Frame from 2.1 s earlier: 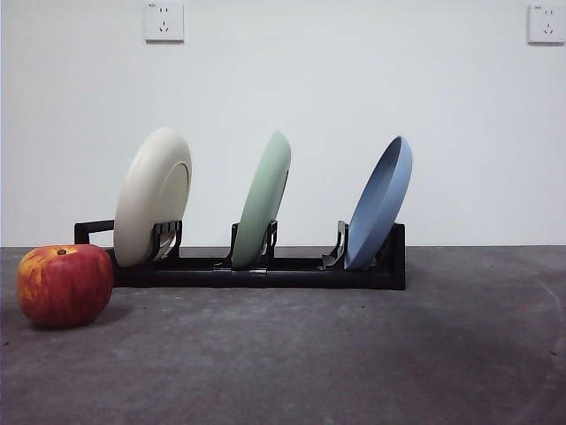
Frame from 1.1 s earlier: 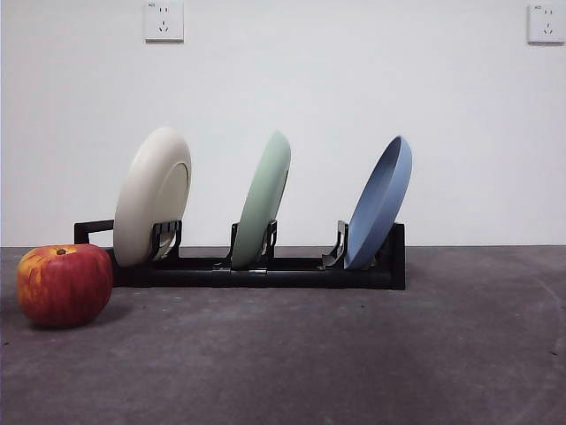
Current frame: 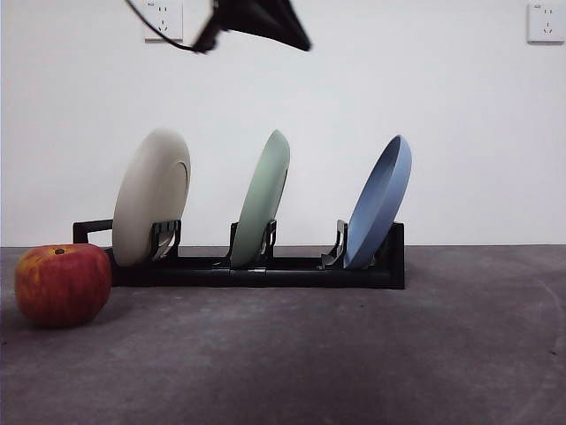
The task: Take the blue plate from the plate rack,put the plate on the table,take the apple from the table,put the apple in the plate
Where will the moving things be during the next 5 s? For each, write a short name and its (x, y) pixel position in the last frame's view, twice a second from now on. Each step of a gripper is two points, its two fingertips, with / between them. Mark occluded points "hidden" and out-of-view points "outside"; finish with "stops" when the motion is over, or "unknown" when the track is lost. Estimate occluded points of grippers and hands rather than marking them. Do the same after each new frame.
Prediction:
blue plate: (378, 203) (378, 203) (378, 203) (378, 203) (378, 201) (380, 136) (338, 33) (268, 7) (253, 109) (239, 246) (235, 318)
left gripper: (308, 50)/(311, 47) (384, 106)/(388, 102) (388, 136)/(420, 117) (394, 173)/(424, 164) (397, 161)/(413, 164) (395, 154)/(409, 158) outside outside (285, 134)/(292, 148) (271, 239)/(276, 255) (250, 347)/(256, 373)

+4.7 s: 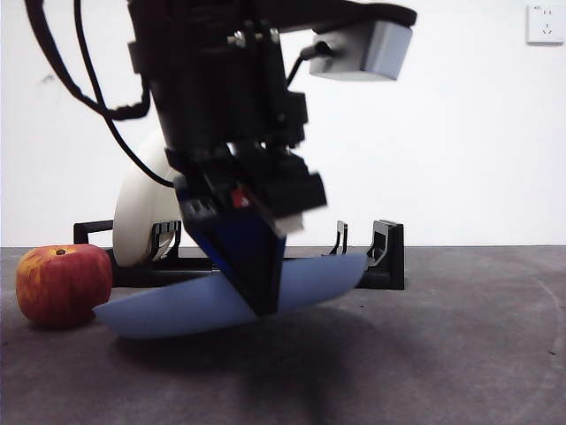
blue plate: (232, 297) (237, 331) stops
red apple: (65, 285) (65, 285) (65, 285) (65, 285) (65, 285) (65, 285) (73, 284) (102, 258) (164, 183) (217, 200) (239, 291)
left gripper: (264, 299)/(266, 316) (243, 370)/(250, 399) (256, 89)/(287, 83) outside outside outside outside outside outside outside outside
right gripper: outside outside outside (271, 20)/(351, 72) (54, 142)/(161, 174) (10, 211)/(123, 224) (25, 279)/(121, 273) (58, 266)/(148, 257) (125, 192)/(209, 179) (179, 213)/(265, 194) (196, 309)/(289, 287)

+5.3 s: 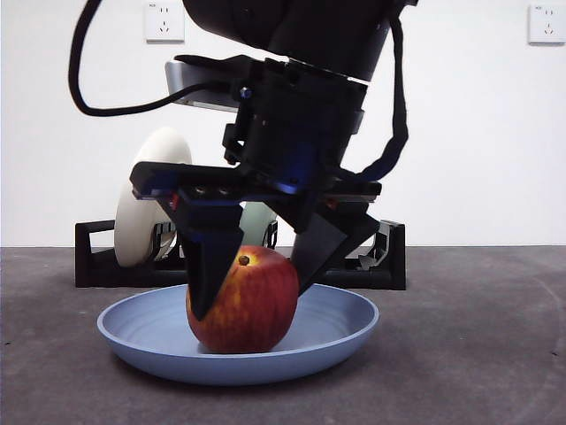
right gripper: (199, 320)/(293, 297) (200, 147)/(318, 167) outside outside outside outside outside outside outside outside outside

